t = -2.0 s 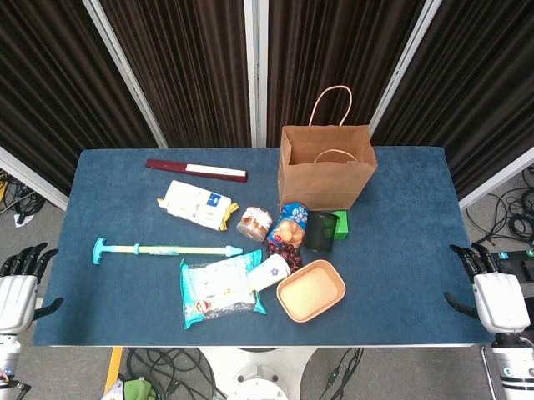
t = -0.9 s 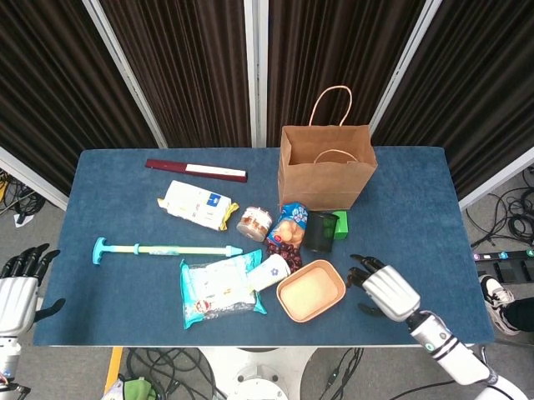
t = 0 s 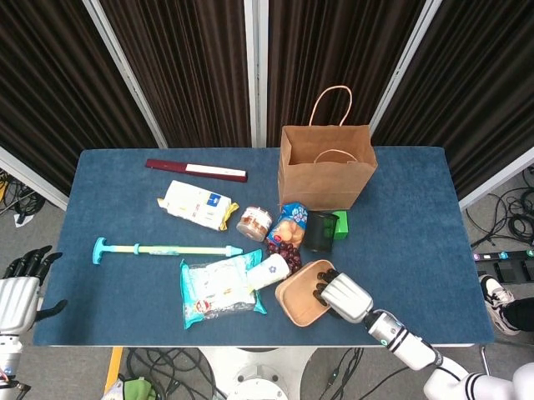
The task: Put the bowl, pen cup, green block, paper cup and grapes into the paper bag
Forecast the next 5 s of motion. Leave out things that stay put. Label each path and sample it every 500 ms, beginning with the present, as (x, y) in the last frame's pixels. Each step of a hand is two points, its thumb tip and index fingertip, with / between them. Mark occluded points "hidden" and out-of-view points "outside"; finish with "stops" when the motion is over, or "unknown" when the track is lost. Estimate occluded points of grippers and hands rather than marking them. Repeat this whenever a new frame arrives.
tan rectangular bowl: (307, 292) (331, 262) (389, 181) (385, 131) (355, 118) (338, 129) (336, 142) (328, 165) hidden hidden hidden
right robot hand: (330, 311)/(323, 304) (349, 283)/(344, 276) (393, 213)/(394, 204) (387, 164)/(390, 156) (360, 152)/(358, 136) (354, 162)/(344, 123) (367, 168)/(365, 115) (386, 186)/(394, 131) (396, 242)/(387, 197) (364, 247)/(352, 204) (346, 245)/(335, 204)

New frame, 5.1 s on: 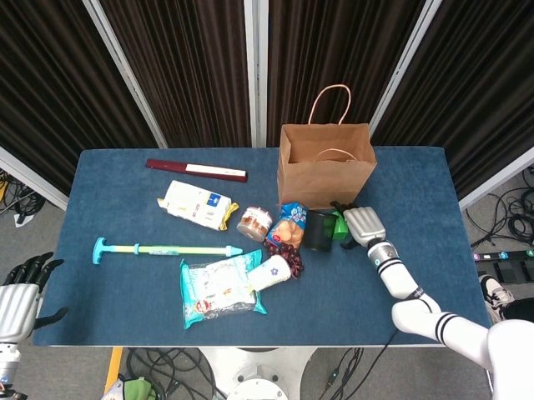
green block: (339, 224) (347, 221) (388, 198) (401, 152) (366, 132) hidden hidden hidden hidden hidden hidden
black mesh pen cup: (320, 232) (318, 234) (318, 243) (320, 253) (320, 253) (320, 253) (320, 253) (319, 253) (322, 252) (353, 233) (402, 181)
right robot hand: (341, 244)/(331, 203) (347, 236)/(342, 206) (388, 215)/(383, 182) (399, 170)/(397, 135) (366, 153)/(368, 112) (371, 180)/(375, 131) (385, 257)/(372, 206) (342, 278)/(319, 231) (328, 271)/(308, 232) (353, 251)/(336, 216) (397, 203)/(389, 161)

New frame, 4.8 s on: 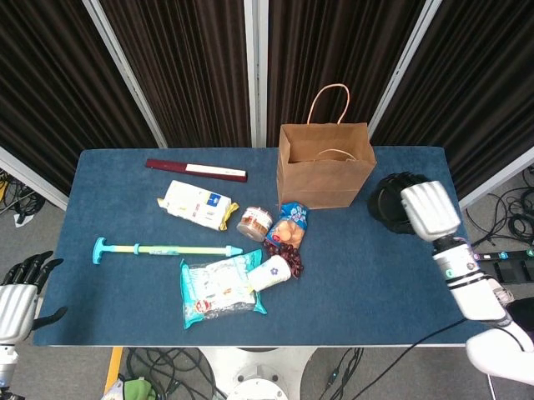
black mesh pen cup: (395, 205) (413, 144) (370, 149) (344, 153) stops
white paper cup: (270, 273) (270, 273) (270, 273) (270, 273) (270, 273) (270, 273) (270, 273) (267, 268) (286, 238) (348, 157) (356, 136)
right robot hand: (390, 227)/(378, 188) (408, 168)/(406, 120) (376, 160)/(365, 103) (351, 161)/(342, 97) (339, 203)/(331, 144) (314, 279)/(279, 238) (284, 293)/(246, 261) (279, 284)/(248, 256) (292, 252)/(271, 223) (343, 176)/(340, 139) (352, 151)/(351, 117)

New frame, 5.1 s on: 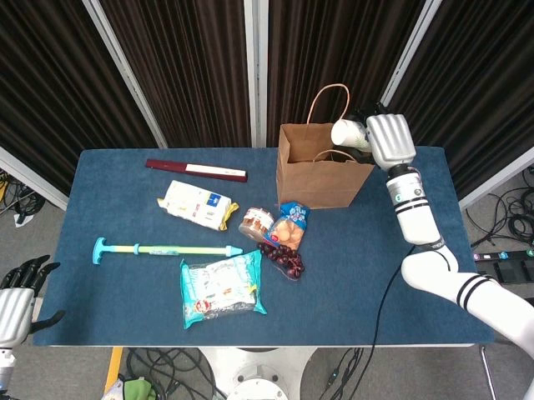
white paper cup: (354, 136) (346, 146) stops
bunch of dark red grapes: (284, 259) (284, 259) (284, 259) (284, 259) (284, 259) (283, 260) (282, 269) (285, 266) (295, 249) (322, 174) (318, 127)
right robot hand: (350, 150)/(350, 116) (342, 152)/(352, 92) (334, 215)/(324, 158) (326, 275)/(302, 238) (304, 276)/(277, 241) (292, 274)/(276, 250) (285, 277)/(277, 254) (291, 275)/(282, 256) (304, 257)/(294, 241) (328, 189)/(324, 168) (321, 140)/(321, 117)

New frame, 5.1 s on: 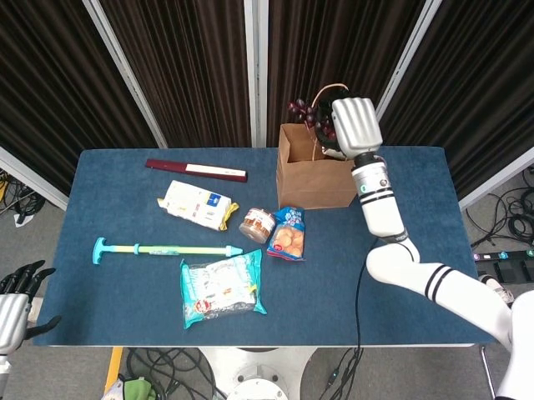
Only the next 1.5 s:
bunch of dark red grapes: (315, 119) (309, 155) stops
left robot hand: (60, 317)/(55, 270) (59, 318)/(53, 271) (62, 315)/(57, 267) (67, 308)/(63, 261)
right robot hand: (318, 132)/(319, 109) (305, 136)/(305, 115) (333, 167)/(333, 124) (402, 248)/(402, 192)

